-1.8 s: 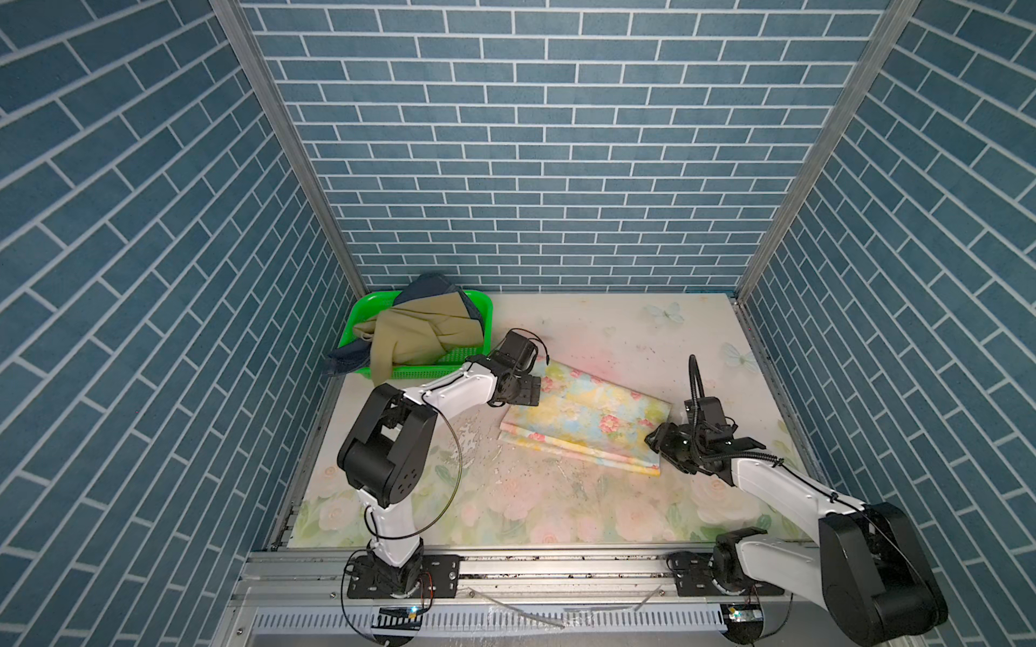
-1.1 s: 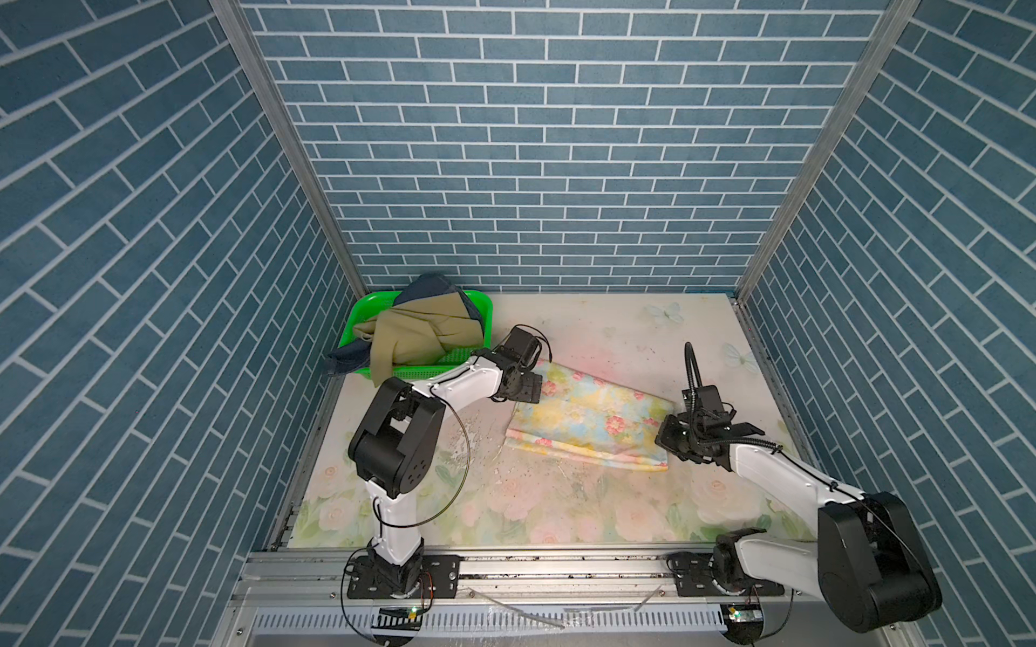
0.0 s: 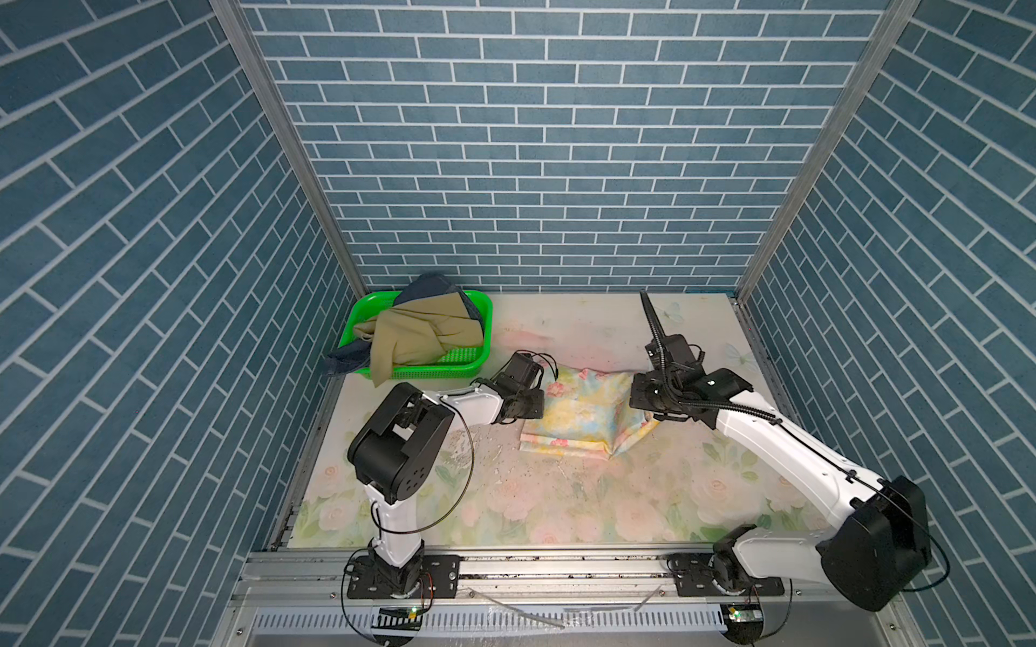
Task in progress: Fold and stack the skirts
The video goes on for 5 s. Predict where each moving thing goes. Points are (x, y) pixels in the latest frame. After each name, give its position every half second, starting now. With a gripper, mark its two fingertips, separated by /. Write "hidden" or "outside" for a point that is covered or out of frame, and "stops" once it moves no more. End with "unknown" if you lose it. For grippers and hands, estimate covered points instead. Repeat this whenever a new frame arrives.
robot's left gripper: (533, 407)/(537, 407) (536, 406)/(539, 406) (536, 408)/(539, 408) (553, 422)/(560, 423) (541, 428)/(560, 429) (564, 421)/(580, 420) (570, 425)/(584, 423) (581, 421)/(582, 421) (583, 412)/(583, 412) (566, 420)/(567, 420) (560, 428)/(561, 428)
robot's right gripper: (635, 393)/(636, 394) (574, 391)/(575, 391) (565, 367)/(585, 372) (613, 376)/(636, 385) (623, 396)/(647, 401) (631, 411)/(656, 415) (637, 415)/(661, 419) (640, 417)/(665, 422) (643, 419)/(668, 423) (644, 422)/(670, 425) (635, 423)/(660, 425)

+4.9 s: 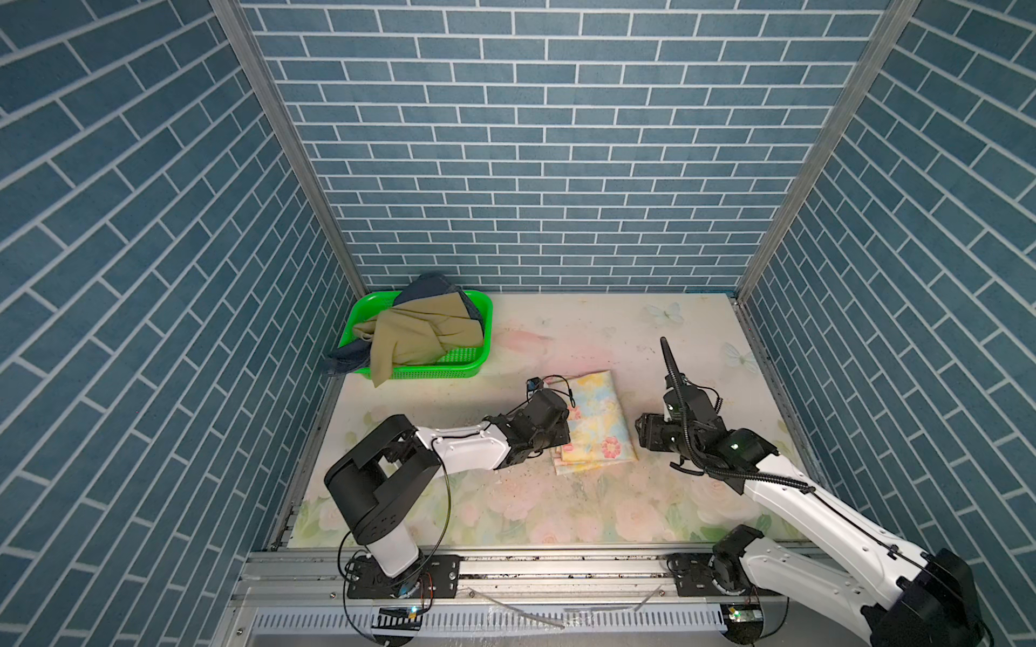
pastel floral skirt: (589, 421) (588, 422) (583, 424) (570, 429) stops
robot's left gripper: (561, 427)/(562, 427) (567, 417)/(568, 417) (565, 417)/(565, 417) (538, 434)/(539, 433) (538, 436)/(539, 436) (533, 440)/(534, 440) (532, 441)/(533, 441) (517, 436)/(531, 434) (544, 432)/(545, 432) stops
robot's right gripper: (637, 423)/(663, 425) (633, 418)/(659, 421) (636, 418)/(662, 420) (633, 421)/(659, 423) (618, 420)/(641, 421) (591, 411)/(601, 410) (584, 421)/(589, 421) (581, 415)/(584, 415) (580, 414)/(583, 414) (578, 413)/(587, 413) (566, 394)/(576, 394)

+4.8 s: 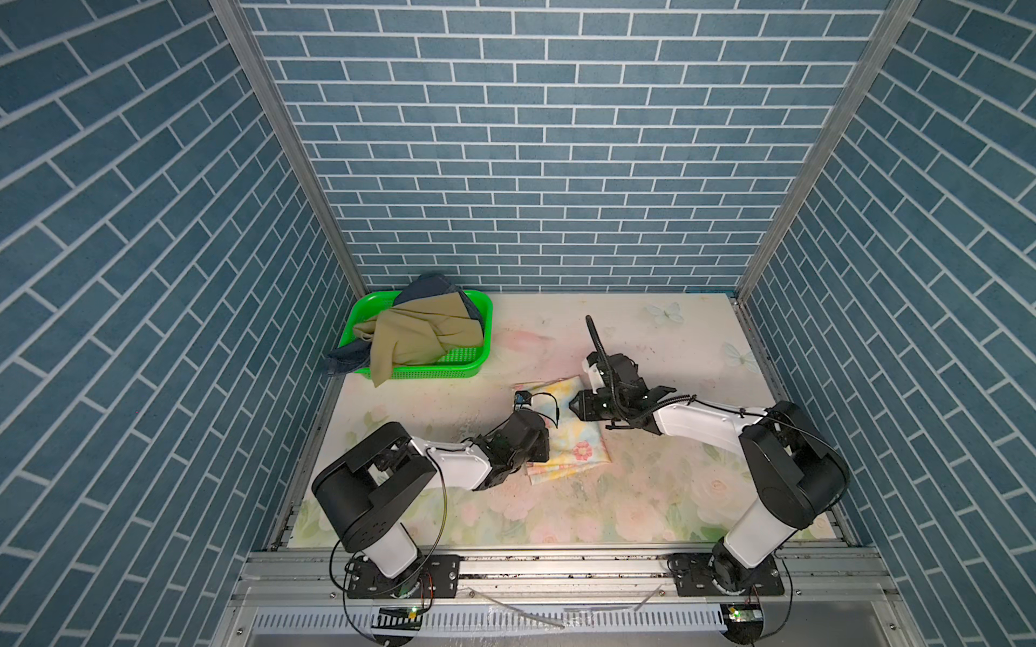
pastel floral skirt: (562, 427) (562, 426) (563, 424) (563, 424) (565, 425) (567, 425) (569, 422) (594, 398) (612, 382) (612, 382) (620, 376)
robot's left gripper: (542, 437)/(543, 437) (542, 438)/(543, 438) (544, 437)/(545, 437) (546, 437)/(546, 437) (548, 436)/(548, 436) (536, 435)/(549, 435) (519, 443)/(534, 441) (571, 418)/(582, 417) (547, 392)/(583, 395) (463, 402)/(503, 397) (461, 404)/(501, 399)
robot's right gripper: (570, 404)/(581, 404) (561, 394)/(569, 394) (583, 397)/(593, 397) (592, 442)/(601, 440) (567, 381)/(576, 381) (578, 366)/(590, 365) (603, 390)/(622, 388) (631, 389)/(654, 389) (632, 397)/(659, 394) (589, 407)/(615, 393) (582, 389)/(599, 378)

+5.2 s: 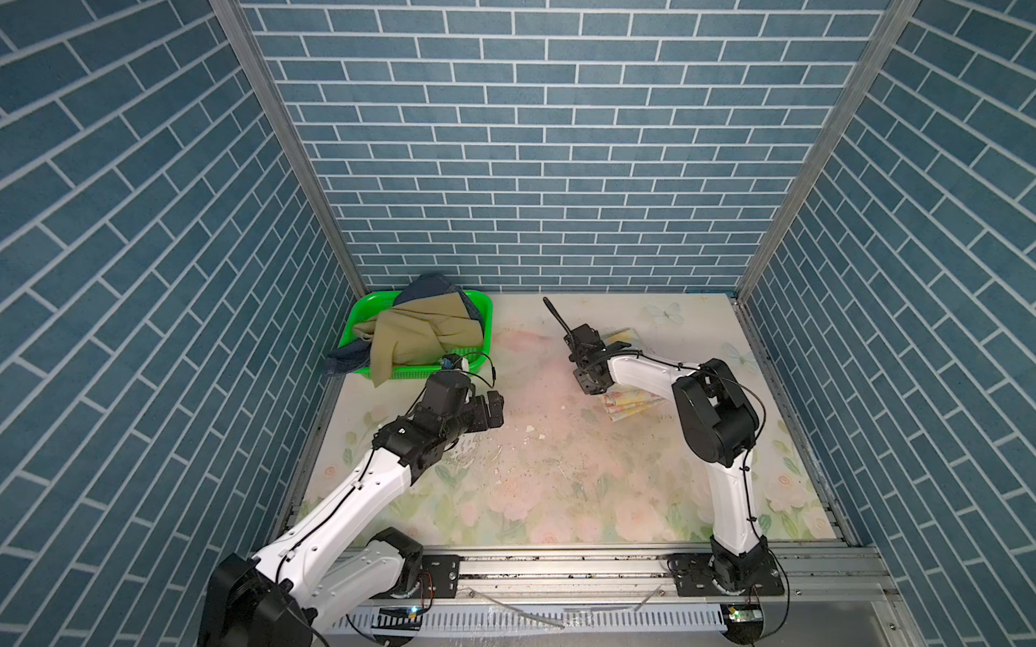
pastel floral skirt: (625, 372) (665, 349) (668, 345) (673, 346) (679, 343) (693, 336) (703, 328) stops
robot's left gripper: (462, 405)/(502, 400) (470, 404)/(509, 399) (475, 397)/(513, 393) (477, 397)/(515, 392) (477, 397)/(515, 392) (479, 394)/(516, 389) (481, 386)/(519, 381) (443, 344)/(485, 334) (363, 359)/(406, 341) (388, 329)/(389, 329) (393, 260)/(394, 259)
robot's right gripper: (593, 378)/(606, 371) (630, 349)/(641, 346) (629, 342)/(646, 339) (633, 355)/(659, 348) (629, 365)/(653, 354) (654, 362)/(676, 351) (668, 348)/(690, 337) (659, 314)/(686, 306) (610, 356)/(635, 348) stops

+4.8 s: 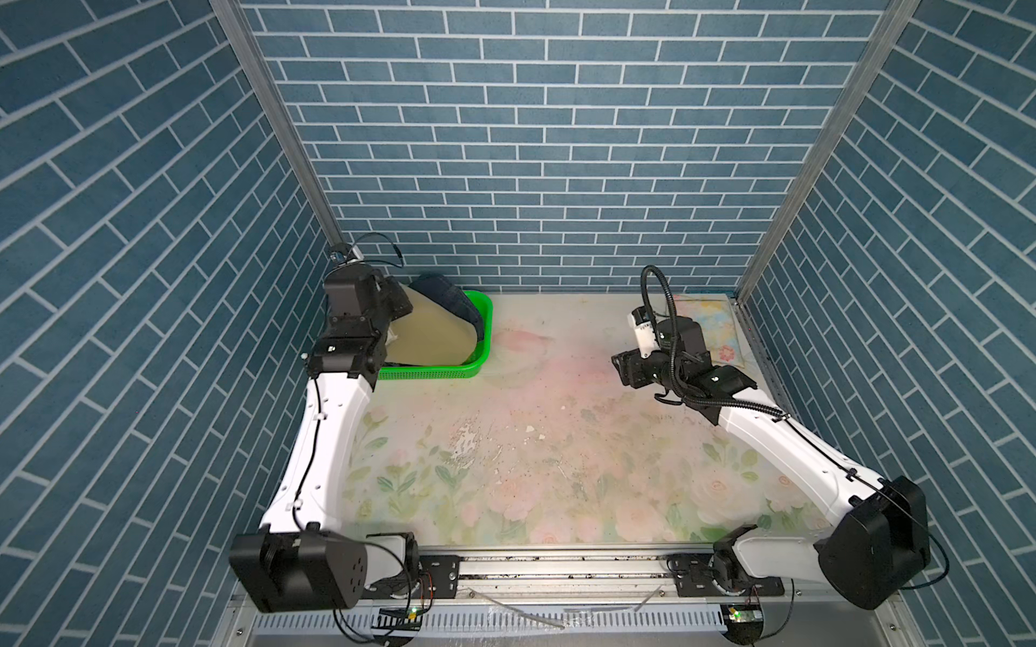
olive green skirt: (418, 328) (444, 311) (539, 395) (602, 451) (602, 451) (602, 451) (602, 451) (598, 452) (594, 453) (594, 453) (596, 417)
robot's left gripper: (386, 283)/(388, 283) (427, 242)/(428, 242) (530, 310)/(543, 312) (503, 382)/(540, 382) (500, 428)/(539, 437) (482, 449)/(520, 457) (490, 444)/(502, 445) (488, 441)/(489, 441) (487, 439)/(488, 439) (487, 437)/(489, 437) (507, 378)/(508, 378)
robot's right gripper: (613, 359)/(639, 351) (624, 354)/(652, 349) (685, 346)/(720, 349) (662, 399)/(695, 401) (666, 405)/(696, 414) (663, 400)/(692, 408) (643, 388)/(669, 394) (615, 337)/(637, 336) (604, 343)/(622, 343) (604, 351)/(605, 351) (628, 305)/(628, 305)

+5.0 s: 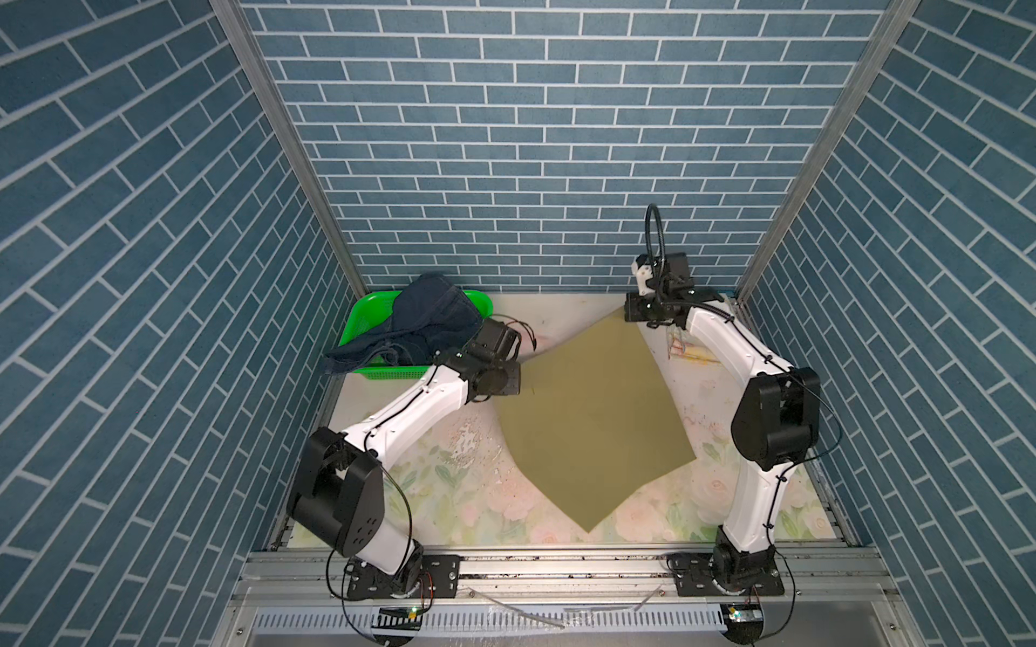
olive green skirt: (596, 417) (589, 389) (581, 376) (575, 411) (575, 411) (575, 411) (579, 411) (585, 411) (569, 414) (559, 416) (557, 417)
robot's left gripper: (507, 379)/(508, 379) (516, 265)/(518, 265) (510, 407)/(535, 420) (499, 405)/(533, 417) (487, 438)/(521, 445) (483, 435)/(518, 441) (482, 437)/(516, 441) (479, 453)/(508, 454) (493, 457)/(496, 457) (486, 462)/(487, 462) (488, 465)/(489, 465)
robot's right gripper: (627, 306)/(628, 306) (668, 231)/(669, 231) (670, 368)/(703, 367) (656, 383)/(686, 389) (659, 431)/(687, 442) (667, 440)/(670, 442) (686, 424)/(687, 424) (690, 395)/(691, 395) (612, 390)/(612, 390) (537, 431)/(537, 431) (537, 419)/(561, 408)

